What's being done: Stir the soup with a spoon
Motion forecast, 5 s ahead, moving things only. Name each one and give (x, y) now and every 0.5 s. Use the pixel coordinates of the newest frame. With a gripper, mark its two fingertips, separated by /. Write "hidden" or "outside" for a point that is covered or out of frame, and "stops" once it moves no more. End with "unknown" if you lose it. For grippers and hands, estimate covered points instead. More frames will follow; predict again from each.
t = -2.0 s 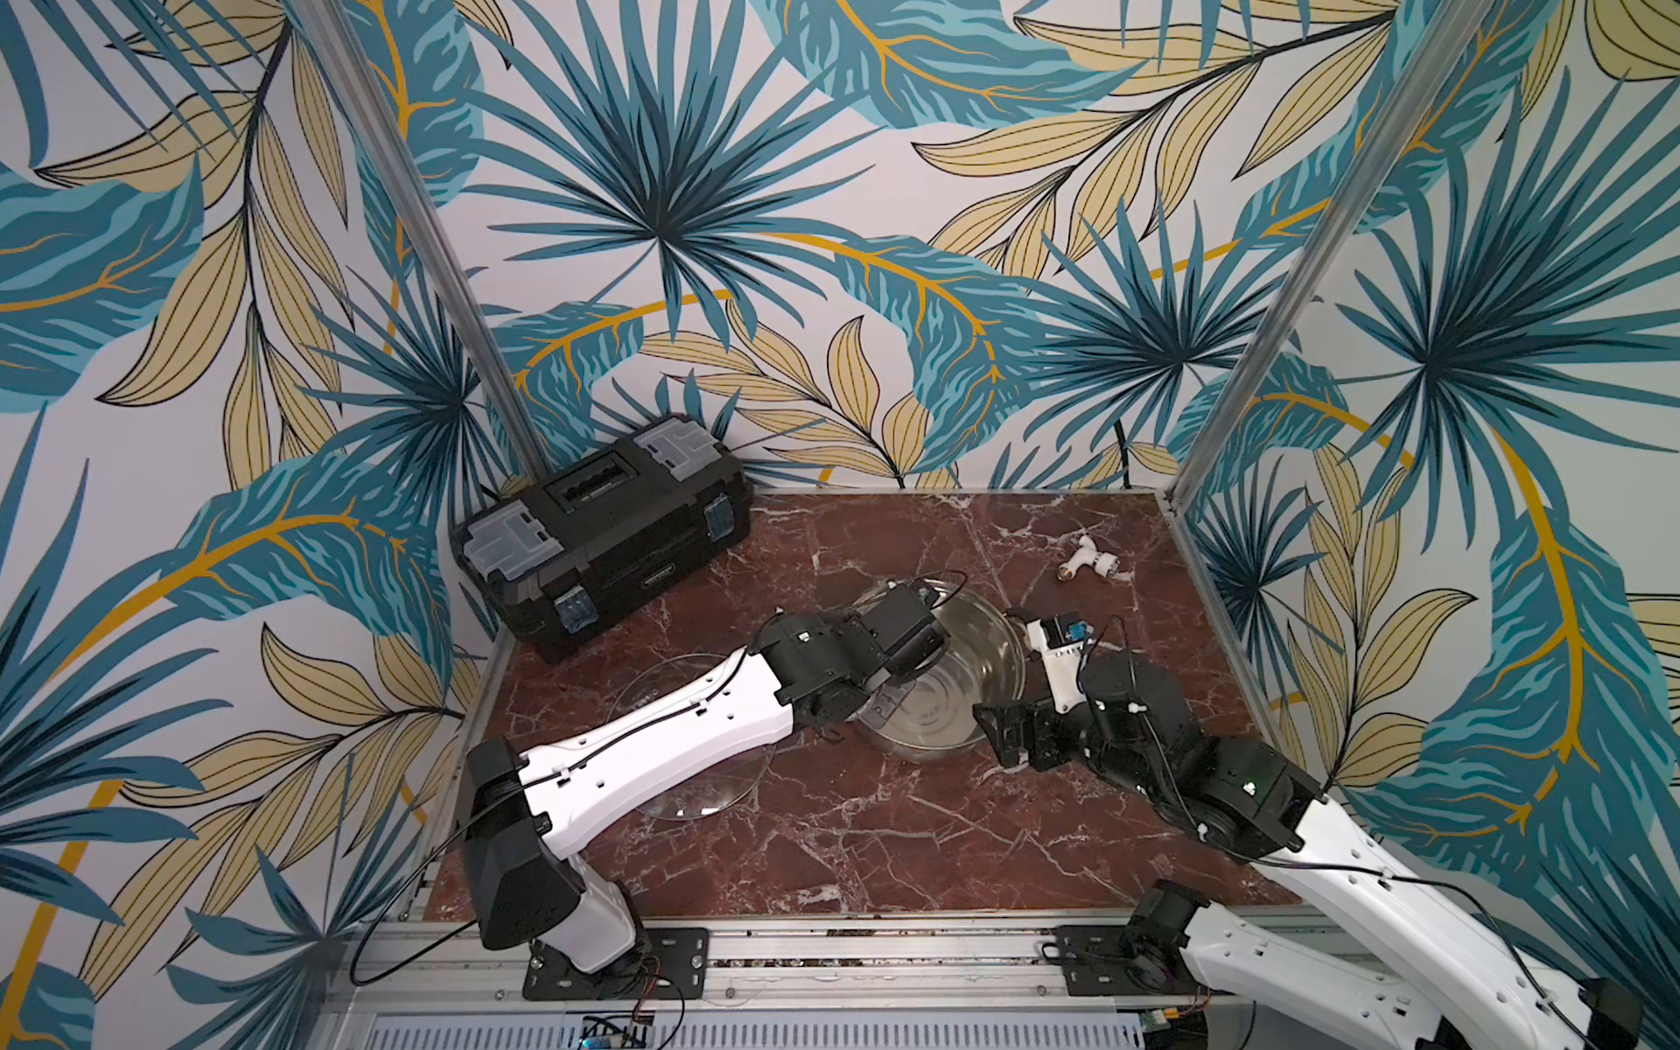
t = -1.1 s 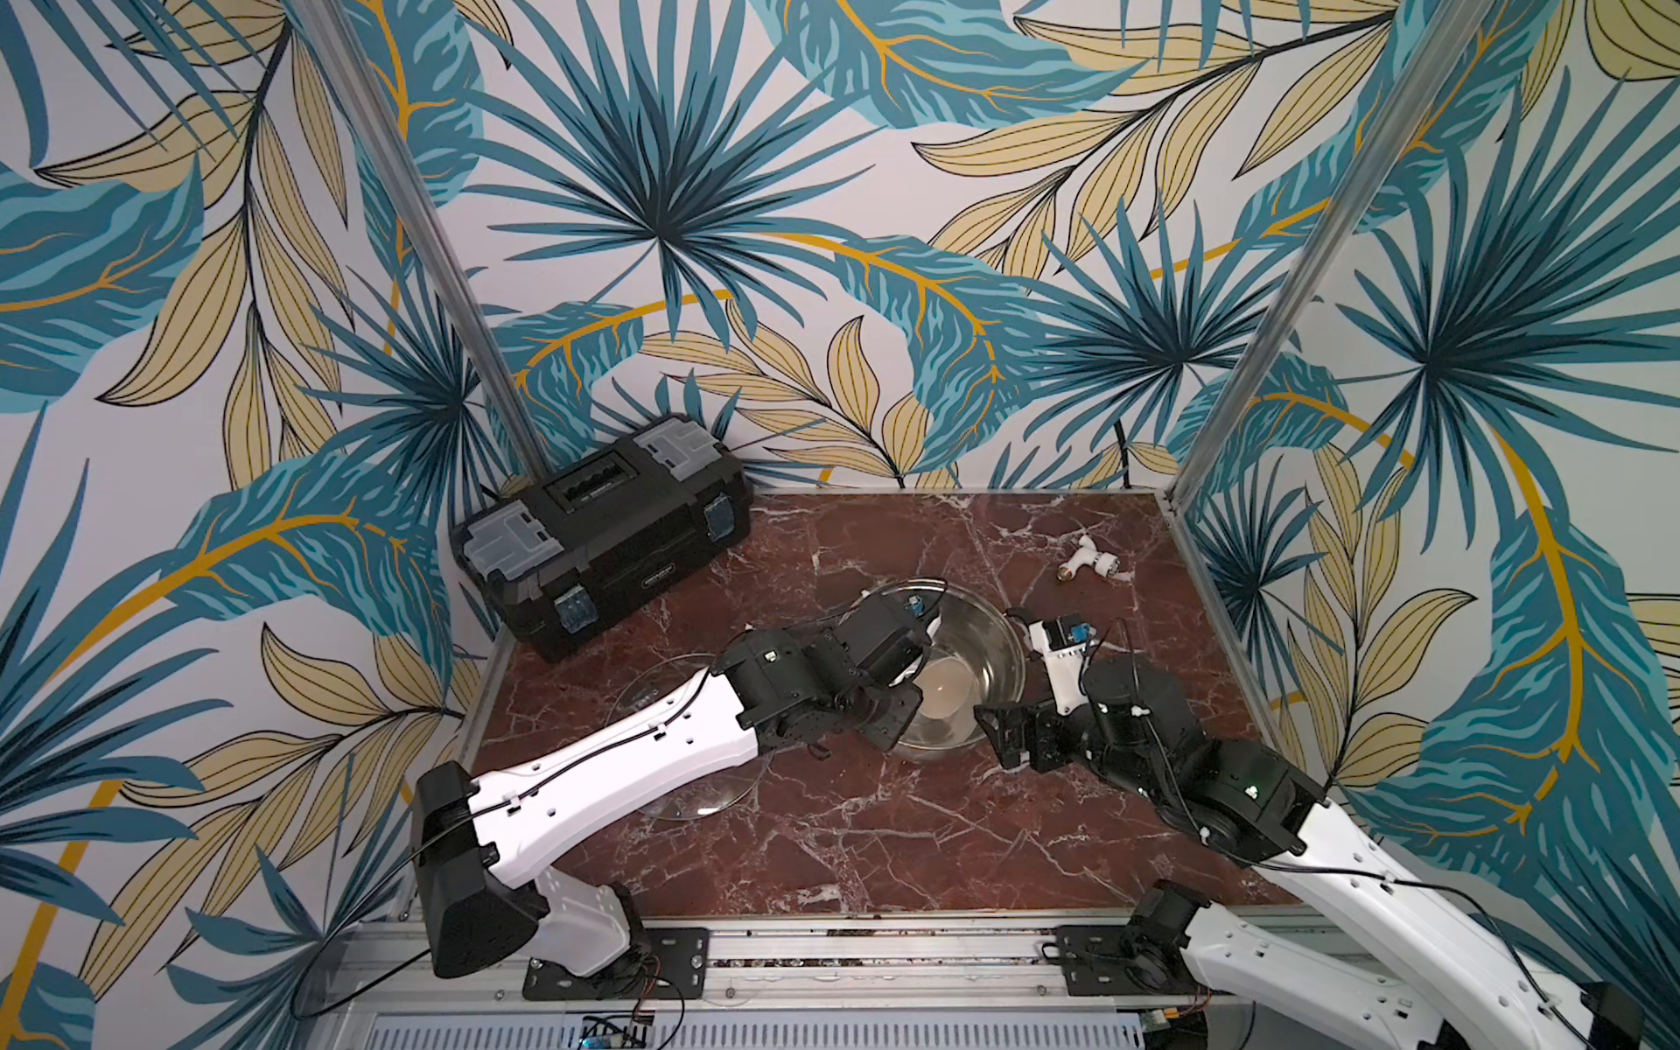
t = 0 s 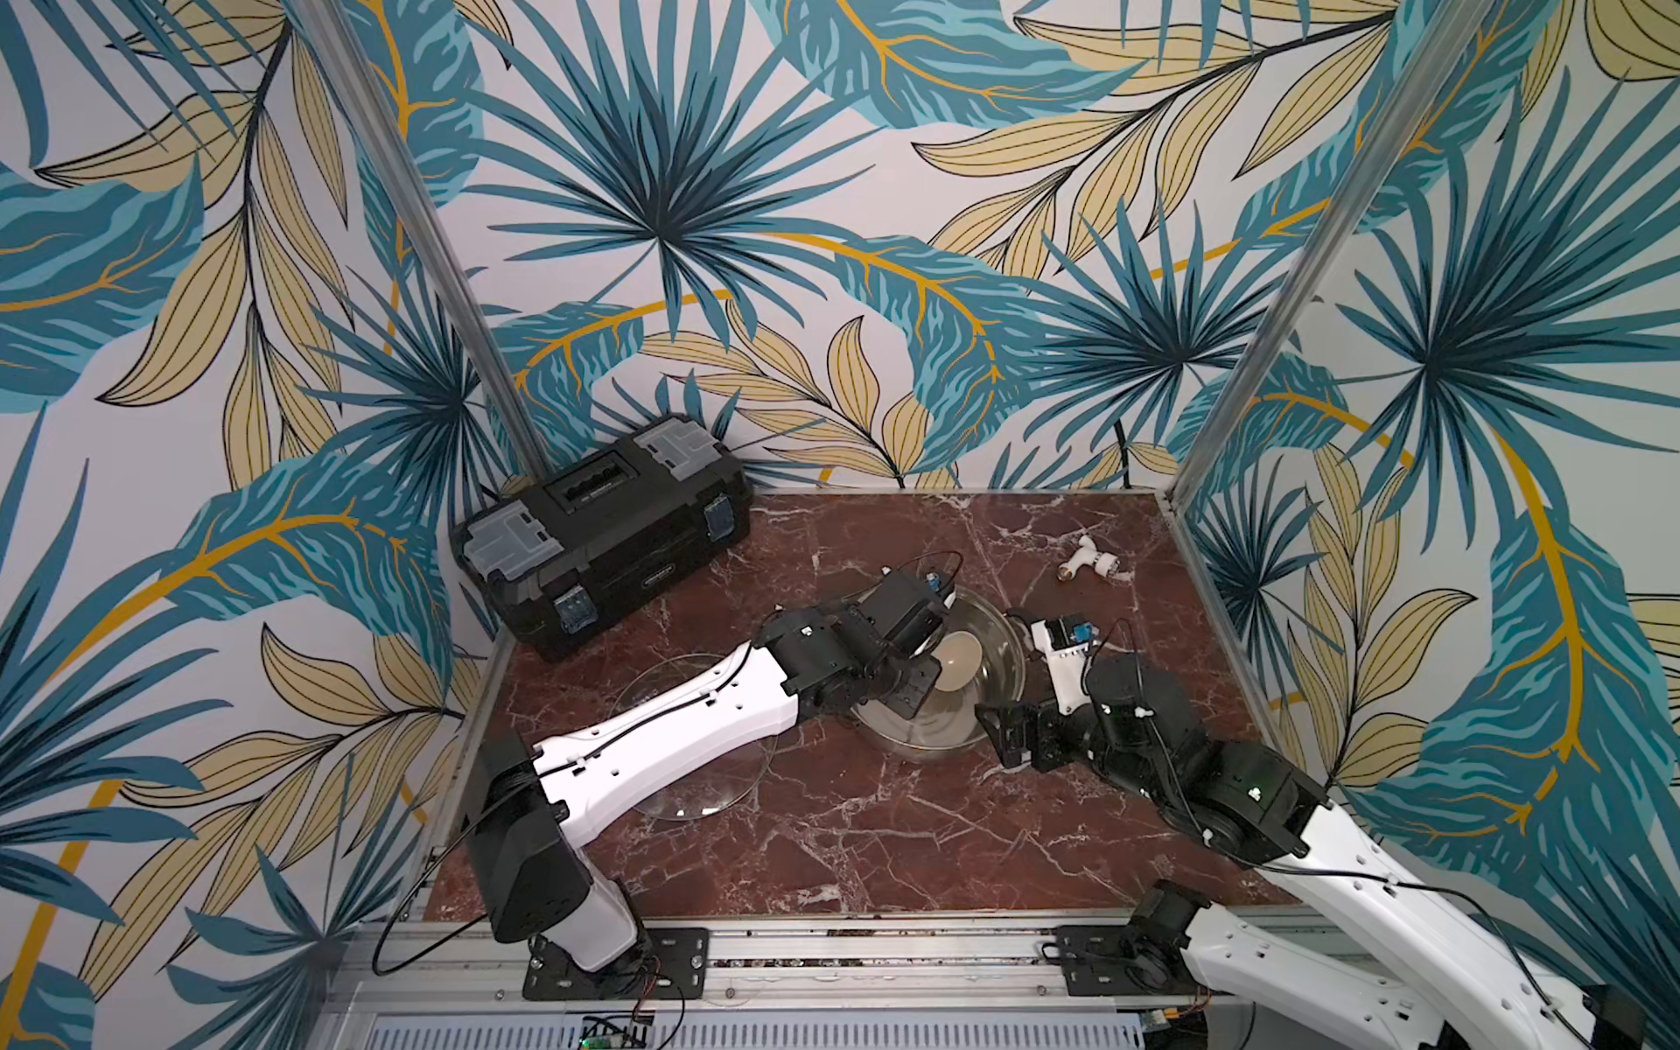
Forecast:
beige ladle spoon: (942, 664) (917, 695) (894, 676) (933, 664) (937, 699) (908, 673) (917, 678) (921, 697) (893, 684) (948, 666) (903, 698)
robot's left gripper: (912, 667)/(917, 670) (899, 695)/(903, 698) (856, 672)/(861, 675) (920, 665)/(925, 668) (895, 711)/(900, 715) (861, 671)/(866, 675) (933, 661)/(938, 664) (907, 708)/(912, 711) (859, 667)/(864, 670) (919, 667)/(924, 670) (881, 709)/(887, 712)

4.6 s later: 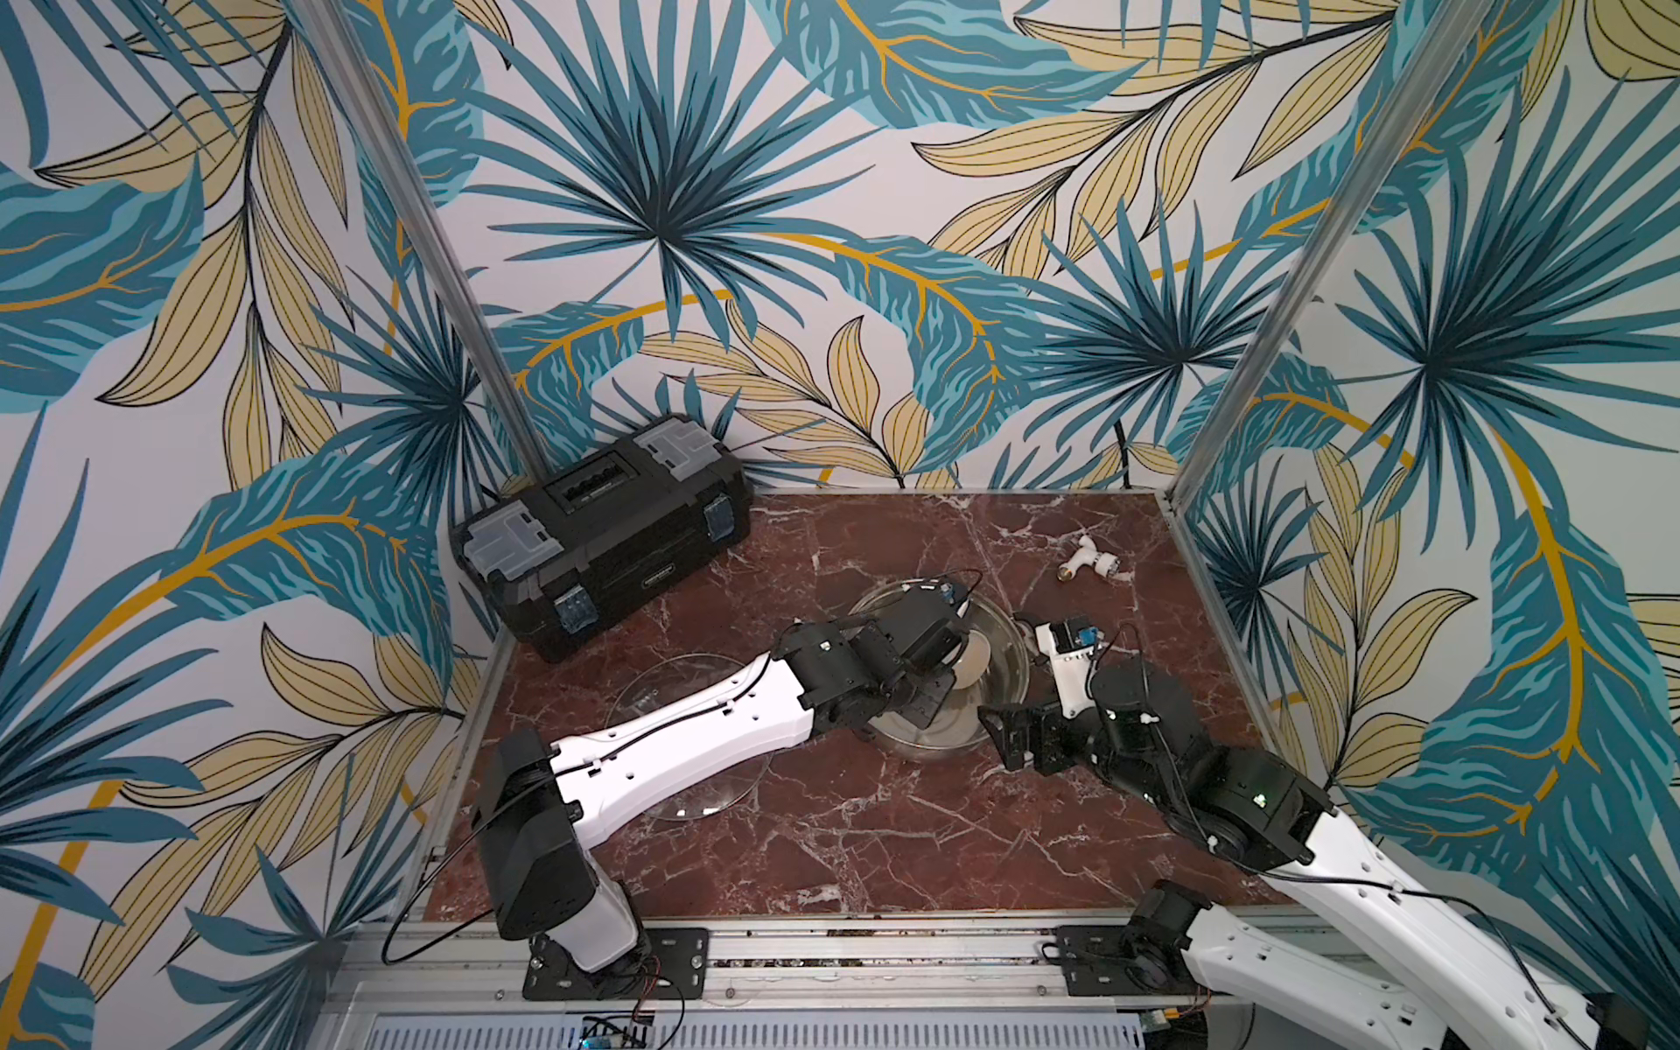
beige ladle spoon: (955, 664) (895, 703) (882, 675) (947, 657) (955, 660) (1007, 782) (1001, 798) (990, 800) (970, 810) stops
robot's left gripper: (924, 672)/(928, 675) (873, 709)/(877, 712) (852, 668)/(857, 671) (916, 671)/(921, 675) (883, 686)/(888, 688) (938, 801)/(942, 802) (944, 818)/(948, 818) (864, 817)/(911, 798) (717, 723)/(786, 721) (592, 612)/(672, 598) (625, 640)/(692, 638)
robot's right gripper: (981, 708)/(1045, 687) (977, 708)/(1040, 687) (979, 706)/(1043, 685) (992, 709)/(1056, 688) (1009, 696)/(1076, 675) (1026, 703)/(1095, 681) (1026, 704)/(1095, 682) (1026, 704)/(1096, 682) (1027, 677)/(1100, 663) (1065, 595)/(1142, 596) (1066, 635)/(1133, 639)

